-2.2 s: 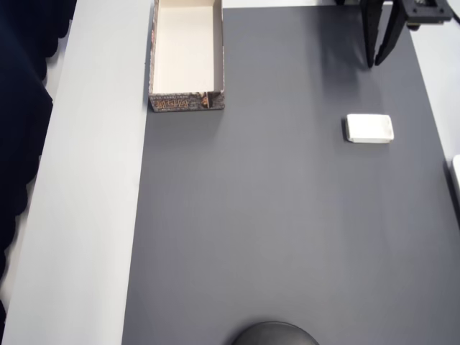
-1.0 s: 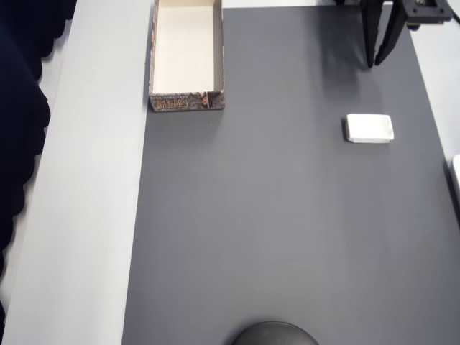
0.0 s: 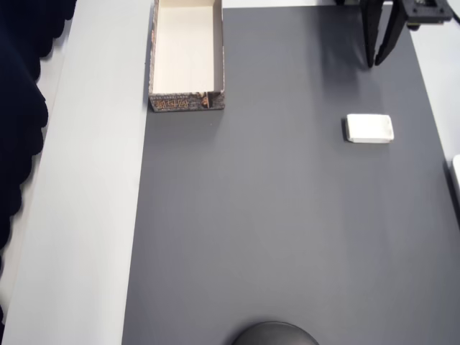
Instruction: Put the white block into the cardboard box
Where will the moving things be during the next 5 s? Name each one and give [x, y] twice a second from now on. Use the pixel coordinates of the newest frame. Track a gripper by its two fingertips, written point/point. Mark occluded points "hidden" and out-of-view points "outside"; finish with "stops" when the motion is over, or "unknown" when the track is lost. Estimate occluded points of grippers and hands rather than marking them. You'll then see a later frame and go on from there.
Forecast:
black robot gripper: [370, 67]/[377, 65] [370, 67]/[377, 65] [370, 67]/[377, 65] [370, 67]/[377, 65] [370, 67]/[377, 65] [370, 67]/[377, 65] [370, 67]/[377, 65] [369, 62]/[376, 60] [367, 66]/[374, 64] [365, 91]/[372, 89] [371, 119]/[379, 118]

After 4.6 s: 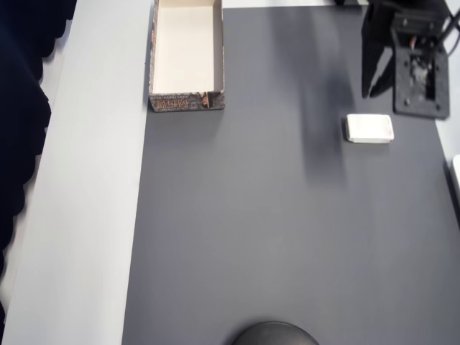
black robot gripper: [364, 98]/[372, 96] [373, 124]/[380, 124] [377, 121]/[379, 126] [377, 116]/[378, 122] [376, 112]/[377, 119] [375, 107]/[376, 116] [369, 79]/[376, 120] [369, 82]/[376, 129] [369, 91]/[376, 137] [366, 98]/[372, 144] [364, 102]/[370, 146]

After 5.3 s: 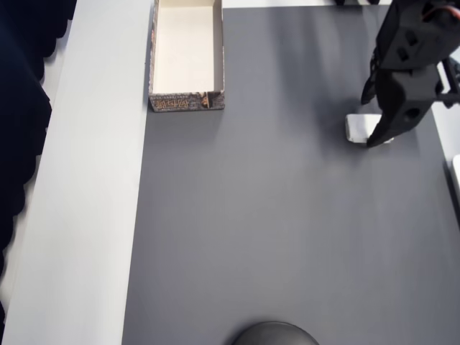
white block: [370, 128] [370, 128] [370, 129] [370, 129] [372, 98] [348, 73] [308, 52] [238, 33] [193, 10] [189, 22] [186, 34]
black robot gripper: [363, 103]/[368, 147] [362, 112]/[369, 146] [363, 114]/[368, 145] [364, 116]/[367, 144] [370, 88]/[366, 109] [342, 68]/[348, 78] [293, 54]/[321, 49] [224, 36]/[251, 33] [179, 10]/[205, 9] [177, 23]/[201, 22] [175, 37]/[198, 34]

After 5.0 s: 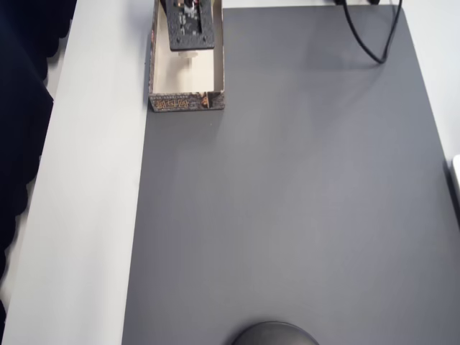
white block: [186, 34] [185, 45] [186, 50] [186, 54] stops
black robot gripper: [175, 37]/[198, 34] [174, 46]/[197, 44] [174, 51]/[197, 48] [170, 51]/[198, 47] [164, 35]/[202, 29] [222, 34]/[253, 29] [318, 51]/[332, 48] [366, 54]/[374, 53] [382, 49]/[389, 47] [375, 61]/[382, 59] [377, 69]/[383, 66]

